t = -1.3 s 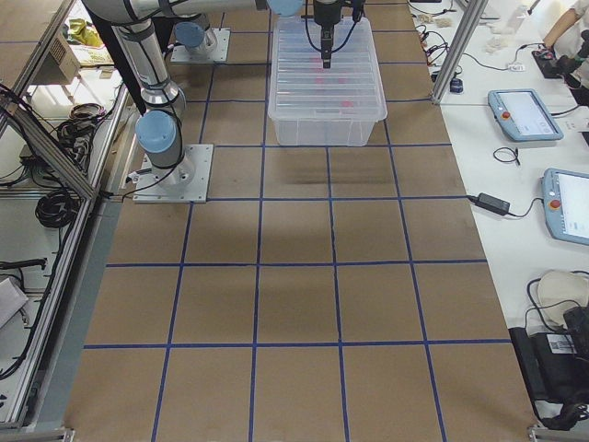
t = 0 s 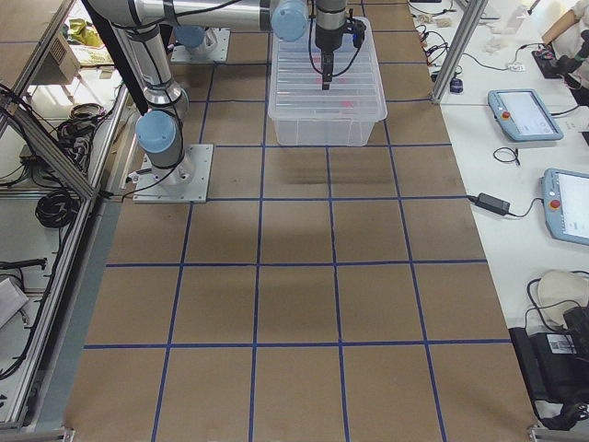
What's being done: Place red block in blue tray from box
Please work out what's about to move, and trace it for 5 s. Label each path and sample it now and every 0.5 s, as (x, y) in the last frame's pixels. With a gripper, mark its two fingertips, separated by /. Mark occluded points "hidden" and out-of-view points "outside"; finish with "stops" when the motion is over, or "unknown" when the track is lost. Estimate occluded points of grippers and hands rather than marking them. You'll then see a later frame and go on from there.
clear plastic box lid: (326, 67) (326, 68) (326, 70) (327, 71) (327, 76) (328, 81) (328, 85) (329, 90) (330, 93) (331, 96) (331, 98)
robot's left gripper: outside outside outside outside outside outside outside outside outside/(315, 6) (316, 8)/(314, 19) (316, 17)/(313, 27)
robot's right gripper: (325, 70)/(325, 88) (324, 105)/(325, 123) (325, 115)/(327, 134) (327, 122)/(329, 141) (328, 130)/(330, 150) (329, 136)/(332, 156) (329, 141)/(332, 161) (332, 147)/(335, 168) (333, 152)/(336, 173) (334, 154)/(336, 175) (338, 155)/(341, 176)

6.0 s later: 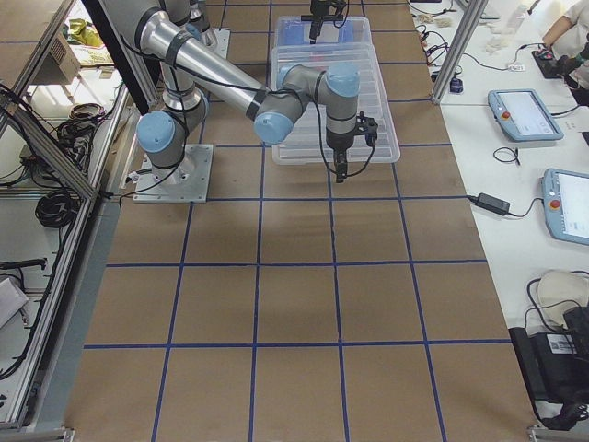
robot's left gripper: (316, 34)/(312, 44) (319, 40)/(314, 49) (319, 45)/(314, 54) (320, 50)/(315, 59) (322, 54)/(317, 63) (322, 58)/(317, 67) (320, 62)/(317, 67) (321, 61)/(319, 64) (323, 45)/(321, 48) (326, 13)/(325, 16) outside
robot's right gripper: (337, 160)/(340, 181) (337, 164)/(339, 186) (337, 162)/(339, 184) (341, 150)/(343, 173) (336, 121)/(338, 145) (332, 104)/(332, 128) (332, 99)/(333, 121) (332, 73)/(331, 93) (328, 55)/(325, 73) stops

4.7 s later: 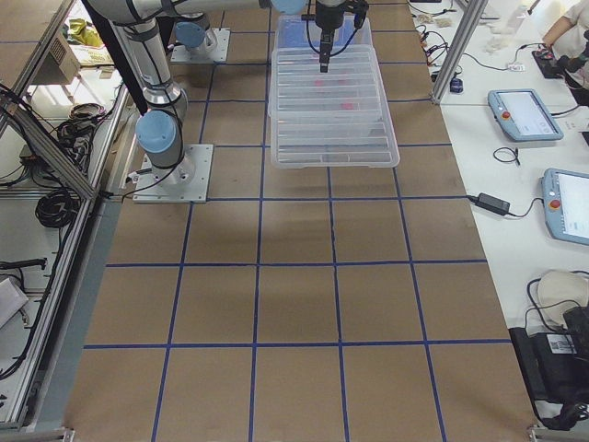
robot's left gripper: outside/(328, 0) outside (323, 7)/(324, 10) (322, 22)/(322, 24) (322, 17)/(324, 23) outside outside outside outside stops
robot's right gripper: (327, 54)/(324, 71) (327, 53)/(324, 71) (327, 54)/(324, 72) (327, 54)/(324, 72) (327, 54)/(324, 72) (330, 64)/(329, 82) (332, 95)/(335, 116) (335, 142)/(340, 166) (336, 174)/(341, 199) (334, 177)/(339, 201) (335, 172)/(338, 196)

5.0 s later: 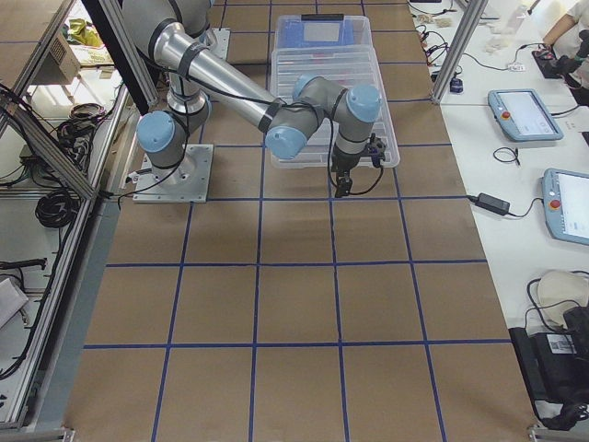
clear plastic box lid: (331, 106) (331, 103) (331, 99) (329, 96) (328, 92) (328, 88) (327, 84) (327, 80) (327, 76) (326, 72) (326, 68)
robot's right gripper: (335, 172)/(338, 196) (336, 166)/(339, 190) (336, 163)/(340, 186) (332, 159)/(336, 182) (331, 155)/(334, 178) (332, 149)/(335, 171) (333, 145)/(335, 166) (333, 138)/(335, 159) (332, 133)/(334, 154) (333, 126)/(334, 146) (333, 124)/(334, 143)

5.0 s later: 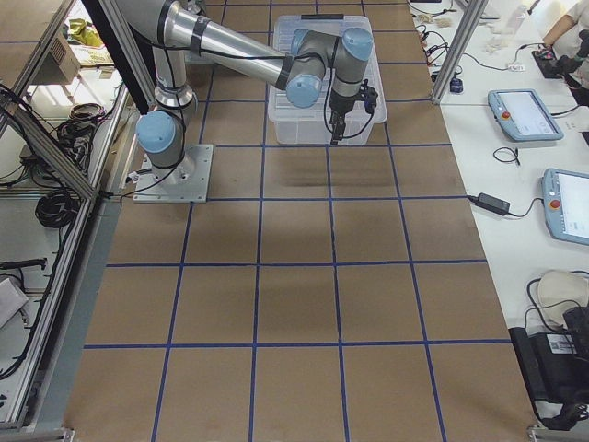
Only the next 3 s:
robot's right gripper: (333, 124)/(334, 143) (333, 122)/(334, 142) (333, 121)/(334, 140) (340, 111)/(341, 131) (336, 87)/(337, 107) (328, 63)/(327, 81) (325, 57)/(323, 75)

